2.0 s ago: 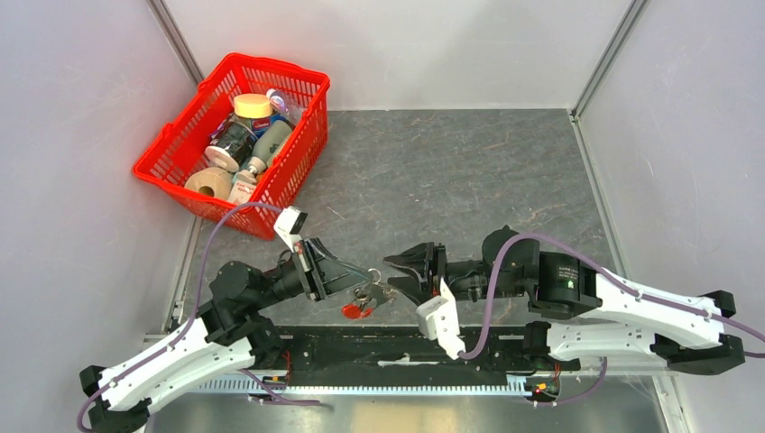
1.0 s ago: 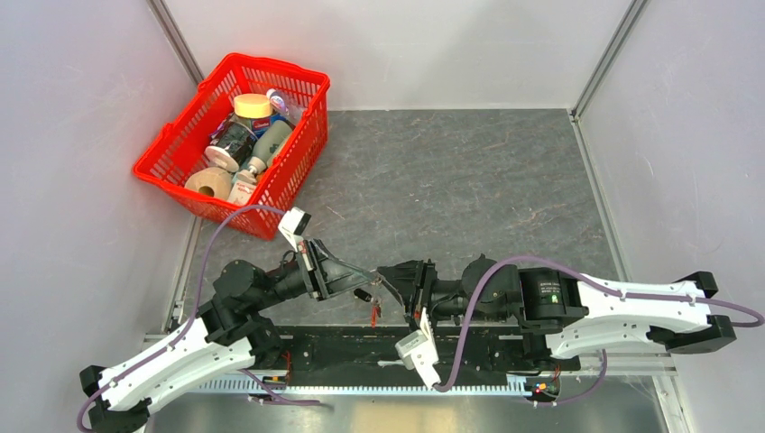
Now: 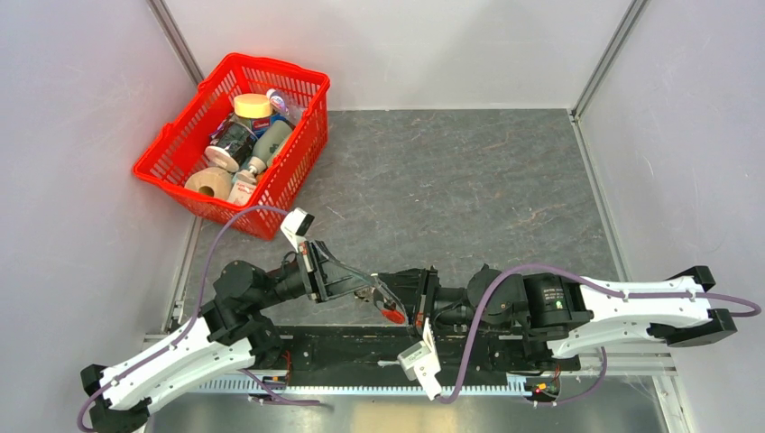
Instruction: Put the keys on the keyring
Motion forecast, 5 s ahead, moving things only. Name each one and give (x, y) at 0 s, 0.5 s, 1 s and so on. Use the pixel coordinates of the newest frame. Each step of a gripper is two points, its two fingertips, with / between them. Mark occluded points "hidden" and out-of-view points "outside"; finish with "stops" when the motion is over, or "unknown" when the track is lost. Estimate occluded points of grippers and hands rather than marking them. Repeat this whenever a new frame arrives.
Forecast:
keyring with red tag and chain: (385, 304) (377, 313) (361, 312) (370, 303) (381, 293) (389, 311) (396, 320) (403, 313) (413, 313) (414, 325) (414, 328)
robot's left gripper: (375, 278)/(375, 278) (379, 279)/(379, 279) (381, 280)/(379, 280) (358, 267)/(355, 270) (358, 268)/(358, 273) (358, 274)/(356, 280) (351, 277)/(348, 283) (352, 266)/(357, 267) (347, 280)/(357, 279) (347, 284)/(362, 284) (351, 284)/(362, 286)
robot's right gripper: (377, 281)/(377, 280) (378, 282)/(378, 282) (379, 284)/(379, 284) (394, 300)/(394, 300) (393, 296)/(393, 296) (392, 306)/(392, 306) (401, 311)/(401, 311) (406, 298)/(406, 298) (420, 304)/(420, 304) (419, 316)/(419, 316) (419, 319)/(419, 319)

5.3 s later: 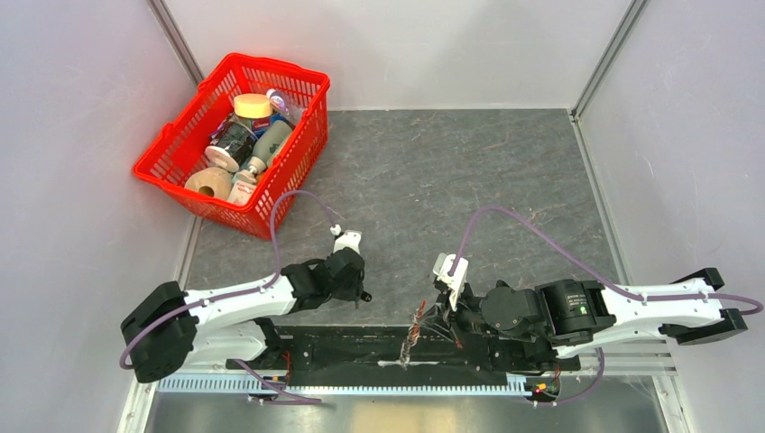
keyring with red tag and chain: (414, 330) (414, 328) (414, 328) (418, 330) (422, 337) (416, 340) (400, 326) (387, 321) stops
black-headed key: (362, 294) (362, 294) (366, 291) (375, 293) (380, 304) (380, 319) (374, 319) (373, 317) (380, 312) stops
robot's left gripper: (352, 285)/(361, 287) (355, 286)/(359, 287) (358, 284)/(358, 284) (376, 280)/(376, 280) (382, 297)/(382, 297) (381, 314)/(381, 314) (373, 313)/(373, 313) (376, 309)/(376, 309) (385, 303)/(385, 303) stops
robot's right gripper: (419, 320)/(419, 320) (419, 321)/(419, 321) (418, 321)/(418, 321) (422, 327)/(422, 327) (430, 330)/(430, 330) (419, 334)/(419, 334) (400, 312)/(400, 312) (399, 304)/(399, 304) (394, 305)/(394, 305) stops

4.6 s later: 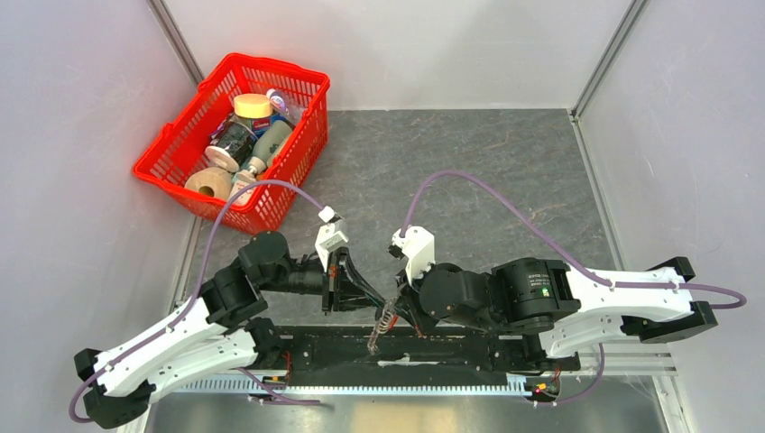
robot's right gripper: (392, 307)/(392, 307) (391, 308)/(391, 308) (391, 311)/(391, 311) (395, 313)/(395, 313) (398, 314)/(398, 314) stops

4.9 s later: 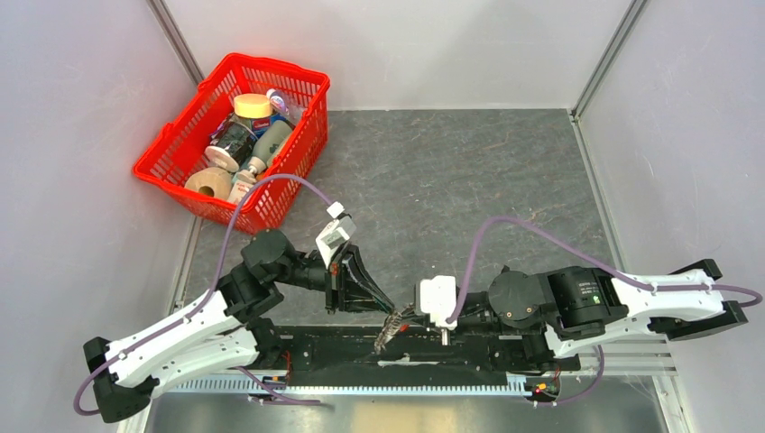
keyring with red tag and chain: (393, 328) (398, 326) (402, 328) (390, 324) (385, 319) (380, 315) (377, 312) (373, 313) (378, 317) (382, 326) (382, 335)
black-headed key: (391, 316) (391, 321) (395, 327) (383, 320) (377, 315) (372, 310) (370, 308) (365, 310) (368, 313) (373, 322) (375, 325)
robot's left gripper: (394, 308)/(394, 308) (392, 309)/(391, 314) (387, 309)/(382, 318) (376, 300)/(372, 310) (373, 292)/(369, 302) (372, 286)/(369, 297) (372, 285)/(369, 295) (371, 292)/(371, 292) (377, 296)/(377, 296) (382, 306)/(382, 306) (384, 311)/(384, 311)
robot's right gripper: (401, 318)/(401, 318) (403, 315)/(403, 315) (406, 316)/(406, 316) (394, 308)/(394, 308) (386, 302)/(386, 302) (382, 300)/(382, 300) (380, 296)/(380, 296) (377, 296)/(377, 296) (380, 304)/(385, 289) (397, 305)/(402, 289) (389, 315)/(393, 304)

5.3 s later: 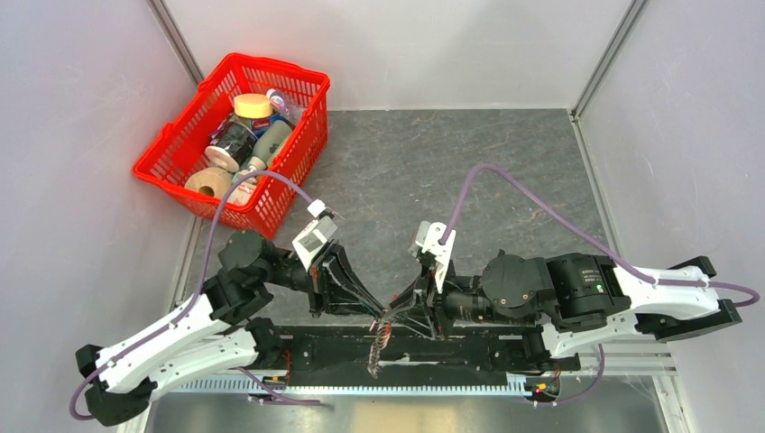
keyring with red tag and chain: (382, 335) (384, 334) (384, 328) (392, 316) (390, 325) (391, 323) (388, 325) (385, 324) (385, 321) (381, 323) (379, 323)
robot's right gripper: (386, 313)/(389, 304) (385, 308)/(385, 308) (384, 305)/(384, 305) (391, 297)/(391, 297) (392, 298)/(392, 298) (391, 301)/(391, 301) (388, 302)/(388, 302) (385, 300)/(385, 300) (384, 297)/(384, 297) (378, 296)/(378, 296) (378, 299)/(378, 299)

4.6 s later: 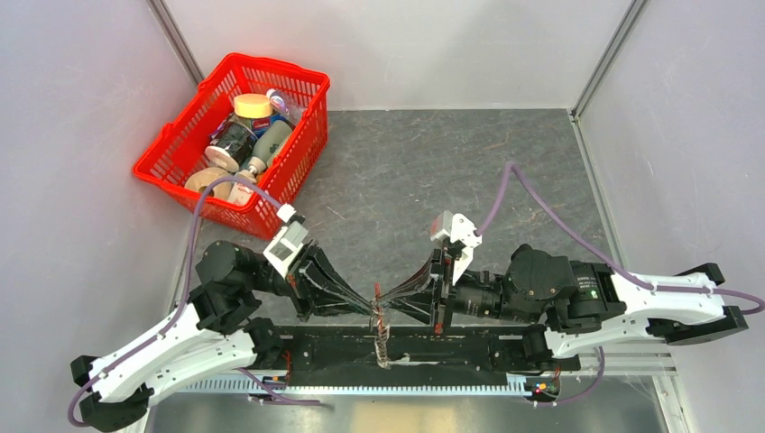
keyring with red tag and chain: (379, 324) (379, 323) (382, 319) (382, 319) (380, 317) (381, 316) (386, 321) (389, 333) (384, 341) stops
black-headed key: (372, 322) (371, 322) (374, 318) (375, 316) (373, 317) (372, 318) (377, 320) (382, 329) (378, 337) stops
robot's left gripper: (373, 308)/(373, 308) (371, 309)/(371, 309) (375, 299)/(367, 318) (380, 294)/(372, 313) (378, 297)/(375, 305) (376, 301)/(376, 301) (381, 303)/(381, 303) (387, 316)/(387, 316) (384, 325)/(384, 325) stops
robot's right gripper: (378, 297)/(378, 297) (377, 298)/(377, 298) (379, 295)/(379, 295) (378, 295)/(378, 295) (376, 294)/(376, 294) (377, 291)/(377, 291) (395, 302)/(398, 289) (396, 316)/(400, 298) (397, 322)/(402, 306) (386, 324)/(391, 311) (382, 326)/(384, 321)

